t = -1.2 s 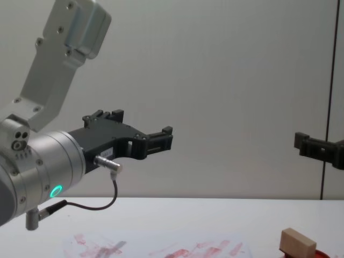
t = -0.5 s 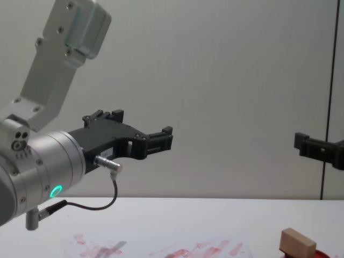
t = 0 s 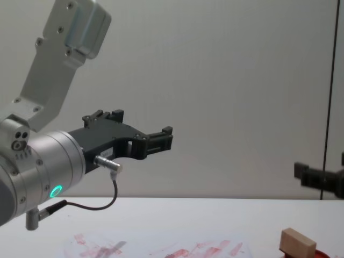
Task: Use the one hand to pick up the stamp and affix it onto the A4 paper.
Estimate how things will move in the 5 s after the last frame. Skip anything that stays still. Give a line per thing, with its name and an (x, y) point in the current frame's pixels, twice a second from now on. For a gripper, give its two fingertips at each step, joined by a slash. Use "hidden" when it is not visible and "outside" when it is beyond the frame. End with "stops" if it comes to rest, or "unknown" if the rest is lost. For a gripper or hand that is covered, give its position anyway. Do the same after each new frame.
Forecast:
wooden block stamp: (297, 246) (297, 246) (297, 246) (297, 246) (297, 246) (282, 226) (251, 227) (231, 250) hidden hidden hidden
right gripper: (298, 170)/(343, 158) (292, 204)/(336, 189) (285, 238)/(327, 220) (288, 242)/(316, 230) (291, 246)/(304, 239) (277, 226)/(290, 220) (245, 228)/(259, 220) (224, 252)/(238, 243) outside outside outside

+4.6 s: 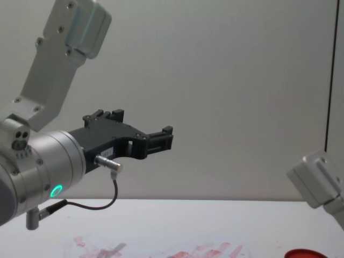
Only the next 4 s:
wooden block stamp: hidden hidden (242, 226) (273, 207) (292, 217) (298, 228) (304, 239) (304, 243) (304, 247)
right gripper: outside outside (237, 226)/(250, 218) (268, 205)/(281, 199) (287, 216)/(300, 209) (292, 228)/(305, 221) (298, 240)/(311, 232) (290, 232)/(316, 220) (283, 225)/(321, 208)

